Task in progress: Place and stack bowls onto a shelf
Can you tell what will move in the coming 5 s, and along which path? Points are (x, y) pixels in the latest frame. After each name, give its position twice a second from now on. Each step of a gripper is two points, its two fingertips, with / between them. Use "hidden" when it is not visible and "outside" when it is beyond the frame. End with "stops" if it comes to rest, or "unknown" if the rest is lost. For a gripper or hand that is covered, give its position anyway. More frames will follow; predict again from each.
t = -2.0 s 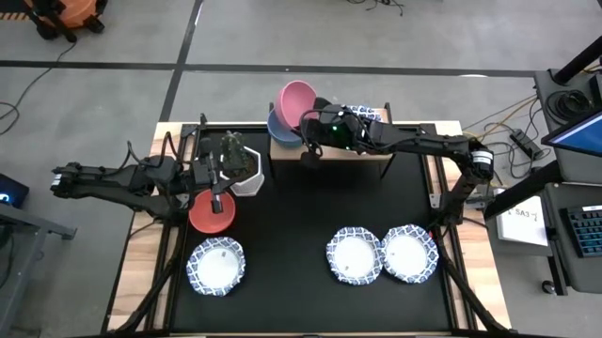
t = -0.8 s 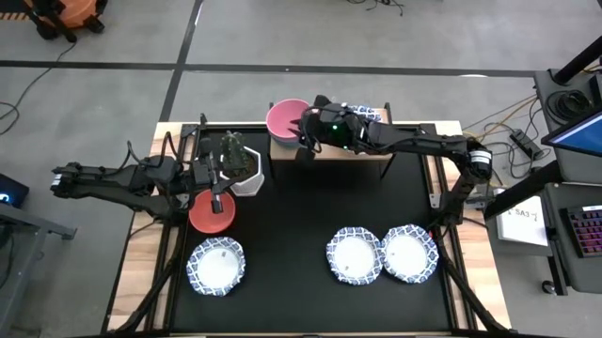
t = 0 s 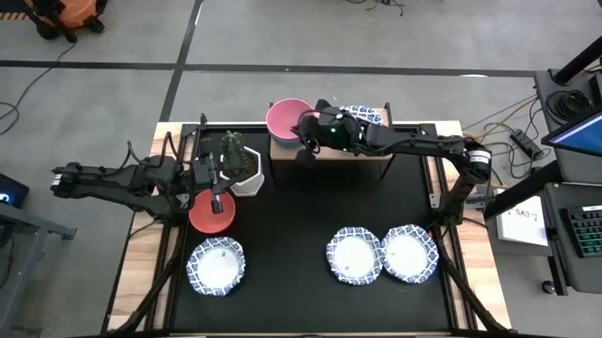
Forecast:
blue-and-white patterned bowl: (215, 267) (215, 267) (215, 267) (215, 267) (215, 267) (215, 267) (218, 268) (233, 274) (247, 280) (292, 224) (335, 156)
left gripper: (247, 176)/(245, 163) (252, 181)/(251, 170) (264, 219)/(266, 212) (235, 269)/(240, 260) (209, 281)/(218, 272) (203, 280)/(211, 271) (201, 282)/(208, 275) (215, 284)/(219, 279) (229, 286)/(230, 284) (275, 239)/(276, 236) (323, 177)/(323, 174)
right gripper: (289, 141)/(291, 130) (317, 173)/(319, 163) (347, 187)/(348, 182) (352, 185)/(352, 181) (353, 184)/(353, 180) (352, 184)/(352, 180) (352, 184)/(352, 180) (352, 184)/(352, 180) (352, 184)/(352, 180) (355, 192)/(355, 189) (380, 216)/(378, 212)

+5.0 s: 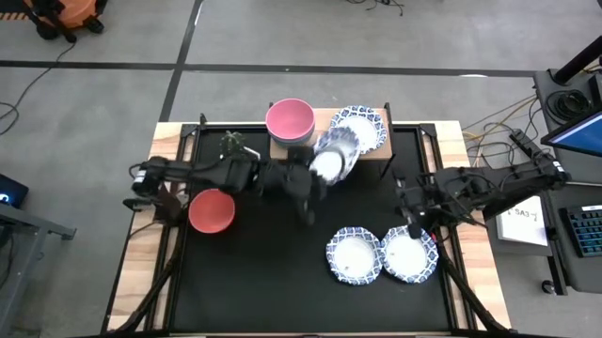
blue-and-white patterned bowl: (335, 156) (347, 127) (352, 117) (354, 119) (359, 127) (360, 126) (360, 125) (358, 123) (355, 120) stops
left gripper: (323, 177)/(323, 174) (339, 150)/(339, 146) (350, 139)/(349, 136) (355, 138)/(354, 134) (357, 141)/(356, 137) (359, 140)/(357, 135) (360, 140)/(359, 132) (360, 138)/(358, 129) (359, 135)/(356, 126) (356, 135)/(353, 126) (351, 137)/(349, 128)

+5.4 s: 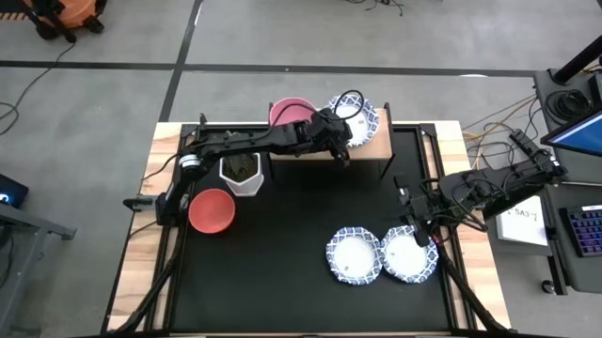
blue-and-white patterned bowl: (355, 255) (355, 255) (355, 255) (355, 255) (355, 255) (355, 255) (355, 255) (355, 254) (352, 209) (350, 164) (348, 118)
left gripper: (348, 138)/(346, 130) (347, 135)/(345, 126) (346, 161)/(345, 151) (322, 192)/(322, 180) (286, 191)/(285, 179) (268, 181)/(266, 172) (276, 189)/(274, 178) (279, 186)/(277, 176) stops
right gripper: (390, 222)/(388, 218) (390, 222)/(388, 218) (381, 221)/(379, 216) (367, 221)/(364, 214) (351, 229)/(348, 220) (345, 234)/(341, 225) (356, 237)/(353, 227) (355, 233)/(354, 229) (361, 190)/(360, 187) (367, 148)/(366, 144) (373, 105)/(372, 101)

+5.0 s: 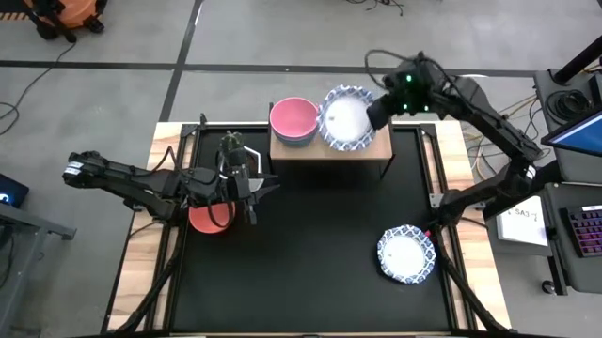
red bowl: (212, 211) (212, 211) (212, 211) (212, 211) (212, 211) (212, 211) (212, 211) (211, 220) (251, 217) (288, 155) (286, 100)
left gripper: (280, 186)/(278, 176) (280, 186)/(278, 176) (280, 186)/(278, 176) (257, 203)/(258, 192) (233, 220)/(238, 209) (218, 227)/(224, 217) (213, 225)/(217, 218) (211, 229)/(213, 224) (243, 222)/(244, 219) (274, 167)/(274, 163) (277, 118)/(275, 114)
right gripper: (373, 105)/(372, 101) (368, 103)/(366, 98) (360, 106)/(357, 100) (356, 141)/(354, 134) (352, 175)/(351, 168) (349, 188)/(349, 182) stops

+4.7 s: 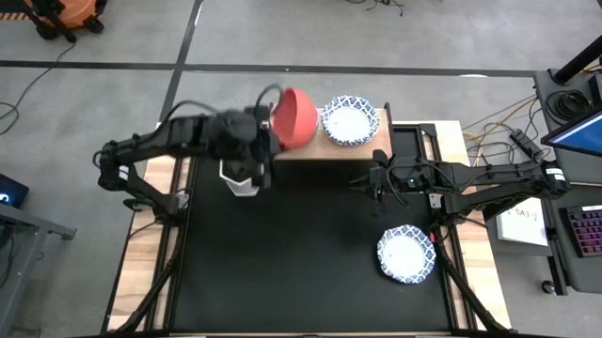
red bowl: (294, 118) (280, 88) (286, 97) (291, 106) (296, 115) stops
left gripper: (280, 134)/(279, 131) (275, 107)/(273, 103) (282, 112)/(280, 108) (290, 117)/(288, 113) (297, 122)/(295, 118) (315, 115)/(312, 106) (318, 119)/(315, 113) (320, 116)/(317, 110) stops

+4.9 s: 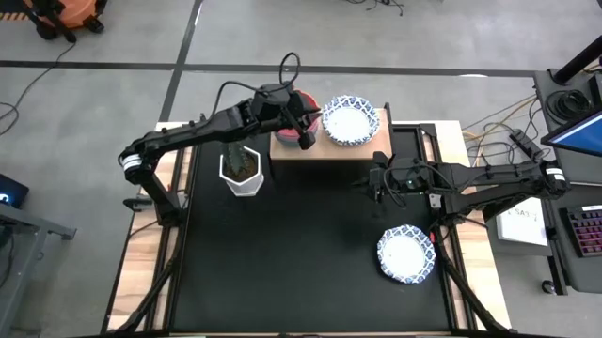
left gripper: (323, 114)/(320, 109) (324, 116)/(322, 112) (313, 104)/(311, 100) (308, 102)/(306, 97) (309, 123)/(306, 115) (291, 181)/(289, 175) (284, 207)/(284, 202) stops
right gripper: (350, 190)/(350, 184) (350, 190)/(350, 184) (350, 190)/(350, 184) (350, 190)/(350, 184) (351, 190)/(351, 184) (364, 207)/(362, 202) (371, 209)/(369, 204) (373, 220)/(370, 212) (388, 235)/(385, 226) (393, 234)/(390, 228) (397, 234)/(395, 229)

